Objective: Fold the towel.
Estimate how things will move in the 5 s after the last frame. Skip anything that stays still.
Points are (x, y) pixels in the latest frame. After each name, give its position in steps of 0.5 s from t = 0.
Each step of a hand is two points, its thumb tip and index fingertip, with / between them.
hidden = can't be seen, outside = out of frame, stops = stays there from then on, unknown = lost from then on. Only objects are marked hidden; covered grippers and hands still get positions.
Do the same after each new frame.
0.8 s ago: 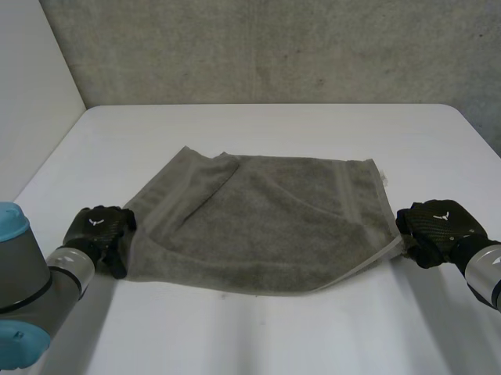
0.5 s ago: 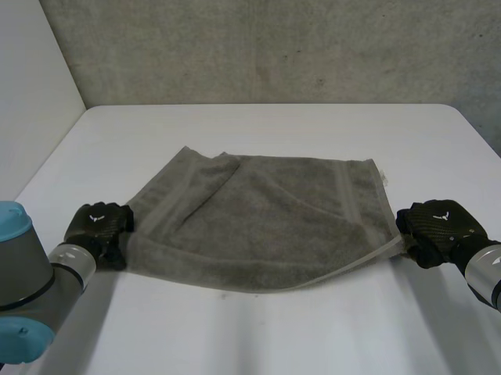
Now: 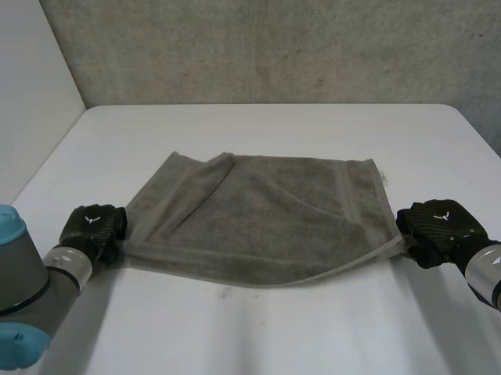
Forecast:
gray towel: (261, 220) (265, 234) (271, 246) (282, 243) (280, 231) (280, 231) (283, 228) (283, 225) (276, 227) stops
left hand: (112, 259)/(122, 238) (88, 294)/(107, 266) (77, 311)/(102, 279) (117, 255)/(134, 233) (137, 209)/(157, 171) (123, 231)/(141, 189) (126, 261)/(147, 213) (129, 287)/(152, 226) (104, 282)/(124, 238) (123, 264)/(146, 215) (175, 261)/(198, 221)
right hand: (410, 252)/(402, 232) (461, 245)/(455, 223) (493, 240)/(486, 216) (453, 230)/(439, 208) (430, 196)/(417, 156) (425, 189)/(414, 155) (378, 237)/(356, 200) (376, 233)/(352, 183) (389, 253)/(361, 197) (390, 255)/(361, 198) (418, 262)/(392, 201)

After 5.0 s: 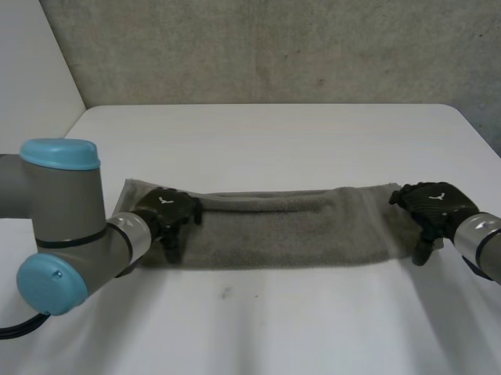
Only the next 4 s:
gray towel: (275, 227) (275, 227) (302, 229) (329, 231) (292, 235) (287, 237) (274, 238) (265, 240) (266, 241)
left hand: (175, 261)/(198, 221) (195, 240)/(217, 185) (177, 208)/(192, 140) (158, 177)/(167, 95) (157, 175)/(167, 92) (166, 191)/(177, 113) (166, 190)/(178, 111) (195, 205)/(206, 126) (239, 234)/(250, 157)
right hand: (418, 262)/(392, 201) (428, 266)/(406, 221) (406, 212)/(384, 174) (384, 159)/(363, 127) (251, 212)/(231, 186) (349, 261)/(328, 227) (282, 280)/(262, 258) (248, 259)/(230, 220) (304, 217)/(284, 140)

